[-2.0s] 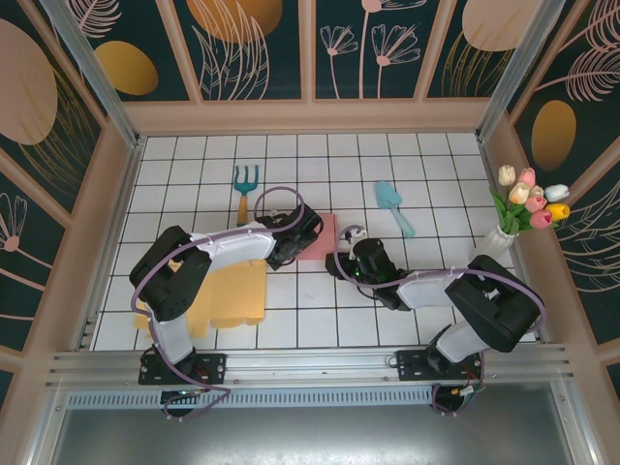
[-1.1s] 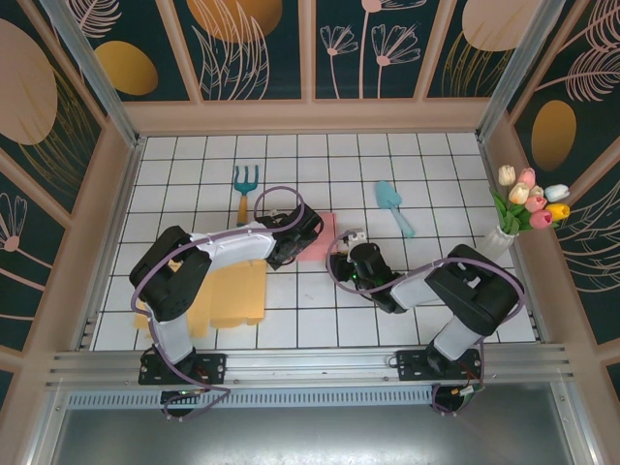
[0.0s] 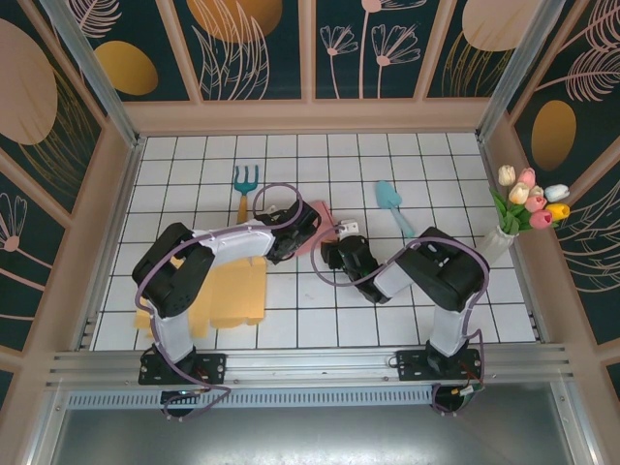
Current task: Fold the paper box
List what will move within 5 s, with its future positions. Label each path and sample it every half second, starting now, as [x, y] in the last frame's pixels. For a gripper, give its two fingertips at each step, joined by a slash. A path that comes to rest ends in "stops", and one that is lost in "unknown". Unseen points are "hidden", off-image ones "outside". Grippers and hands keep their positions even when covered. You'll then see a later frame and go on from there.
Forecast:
pink paper box: [302, 232] [303, 231] [304, 231] [305, 231] [306, 231] [311, 238] [311, 238] [312, 239] [315, 239] stops
robot's left gripper: [279, 250]/[303, 231] [277, 251]/[304, 234] [269, 216]/[299, 205] [287, 202]/[315, 202] [304, 207]/[329, 205] [295, 218]/[322, 213] [280, 239]/[305, 231] [288, 241]/[313, 234] [288, 235]/[313, 225] [263, 233]/[290, 220] [278, 257]/[300, 242]
robot's right gripper: [326, 242]/[338, 240] [329, 239]/[341, 237] [341, 242]/[342, 242] [338, 234]/[338, 234] [335, 227]/[336, 228] [342, 233]/[343, 234] [330, 259]/[331, 259] [320, 268]/[321, 268] [317, 268]/[318, 268] [344, 230]/[359, 230] [339, 220]/[354, 218]

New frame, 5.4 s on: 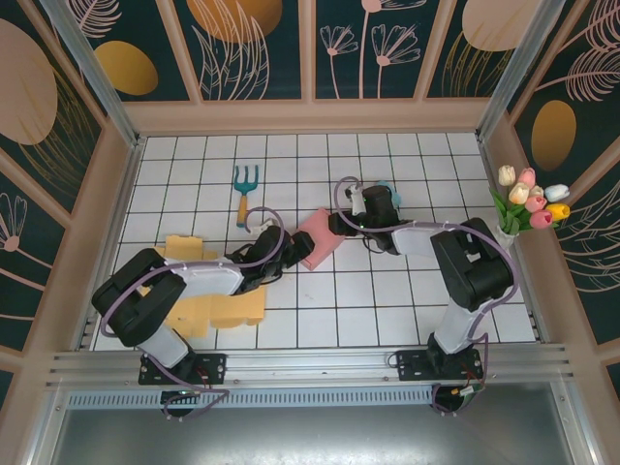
pink paper box: [319, 238] [329, 222] [345, 198] [348, 194] stops
yellow cardboard box blank: [198, 288] [198, 288] [198, 288] [198, 288] [198, 288] [198, 288] [198, 288] [198, 288] [221, 273] [297, 240] [312, 247]
robot's left gripper: [286, 256]/[308, 242] [303, 230]/[329, 219] [317, 188]/[343, 180] [318, 188]/[345, 180] [296, 191]/[324, 184] [221, 232]/[253, 220] [208, 253]/[237, 239] [209, 258]/[237, 244] [209, 258]/[237, 244] [214, 258]/[242, 244] [231, 262]/[259, 250]
robot's right gripper: [331, 219]/[345, 217] [342, 211]/[355, 210] [360, 197]/[372, 199] [362, 182]/[375, 184] [374, 181]/[389, 184] [310, 238]/[324, 235] [257, 248]/[269, 240] [251, 265]/[258, 259] [281, 265]/[281, 265] [346, 260]/[347, 260] [354, 259]/[367, 258]

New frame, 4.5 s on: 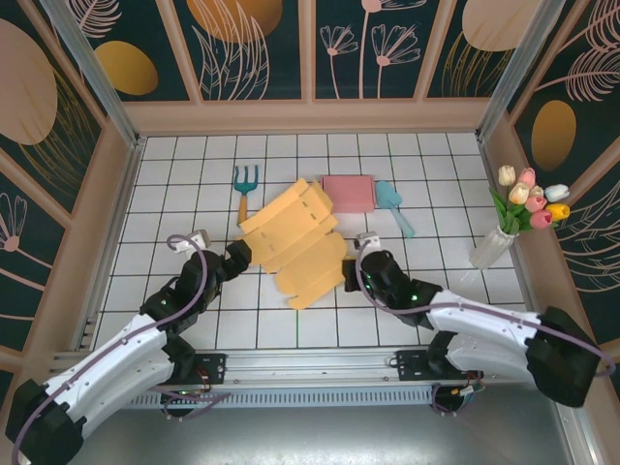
yellow cardboard box blank: [297, 240] [312, 247] [312, 247] [319, 249] [319, 256] [319, 257] [319, 257] [322, 256] [324, 255] [325, 255] [331, 268]
robot's left gripper: [214, 258]/[242, 244] [231, 262]/[259, 250] [251, 247]/[273, 242] [270, 226]/[270, 226] [265, 237]/[266, 238] [266, 237]/[267, 238] [267, 238]/[267, 238] [264, 236]/[266, 237] [233, 217]/[243, 218] [284, 238]/[287, 238] [275, 225]/[278, 225]
robot's right gripper: [345, 260]/[346, 260] [355, 260]/[367, 259] [347, 251]/[361, 249] [316, 224]/[335, 206] [319, 215]/[319, 189] [326, 218]/[323, 200] [335, 213]/[333, 199] [336, 209]/[336, 208] [339, 207]/[339, 206] [341, 210]/[341, 209] [349, 223]/[349, 222]

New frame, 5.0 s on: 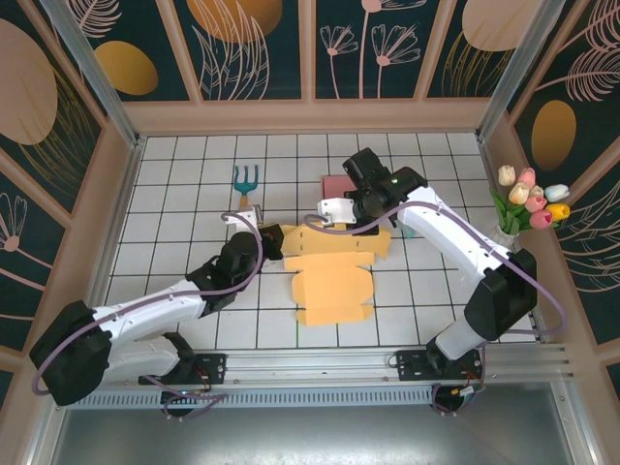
robot's left gripper: [276, 225]/[278, 225] [301, 223]/[301, 223] [290, 241]/[294, 241] [281, 256]/[294, 254] [295, 256]/[306, 255] [316, 257]/[323, 256] [284, 246]/[294, 245] [251, 258]/[263, 257] [259, 262]/[271, 263] [269, 268]/[281, 271] [283, 264]/[294, 268]
robot's right gripper: [349, 223]/[349, 222] [349, 224]/[349, 223] [348, 228]/[348, 227] [352, 223]/[352, 222] [351, 223]/[351, 222] [350, 227]/[350, 226] [355, 227]/[355, 226] [343, 232]/[343, 231] stops

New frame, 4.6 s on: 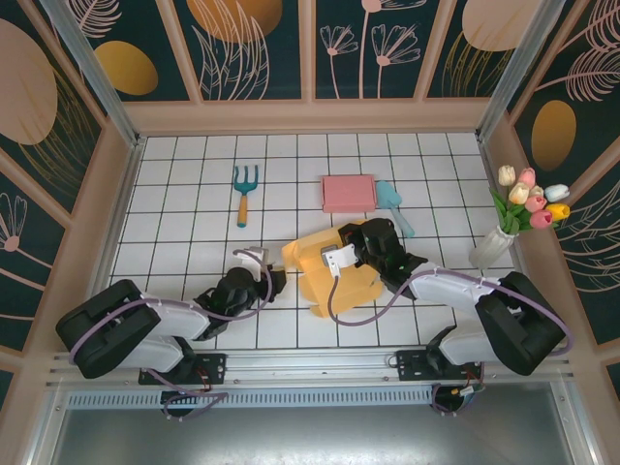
robot's left gripper: [272, 267]/[284, 270] [286, 264]/[296, 267] [293, 264]/[304, 267] [303, 255]/[314, 258] [297, 247]/[311, 249] [293, 244]/[300, 244] [285, 242]/[289, 242] [284, 247]/[297, 248] [291, 248]/[294, 248] [289, 239]/[295, 238] [281, 242]/[295, 243]

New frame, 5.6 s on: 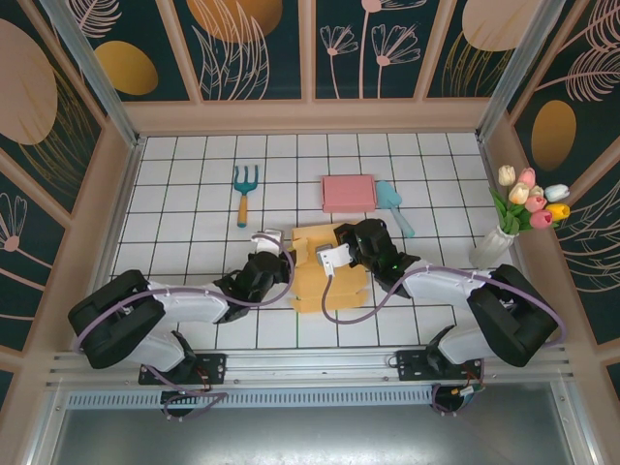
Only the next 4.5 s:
yellow cardboard box blank: [329, 267] [329, 266] [329, 266] [326, 277] [325, 283] stops
robot's left gripper: [277, 246]/[291, 249] [291, 243]/[296, 245] [281, 242]/[294, 245] [263, 265]/[281, 276] [270, 259]/[291, 278] [277, 263]/[296, 283] [283, 257]/[301, 276] [290, 259]/[299, 269] [292, 248]/[301, 255] [285, 247]/[304, 261]
robot's right gripper: [337, 231]/[337, 231] [339, 231]/[338, 230] [339, 231]/[339, 230] [331, 240]/[331, 240] [323, 250]/[322, 249] [322, 250]/[322, 249] [322, 250]/[322, 249] [323, 249]/[322, 249] stops

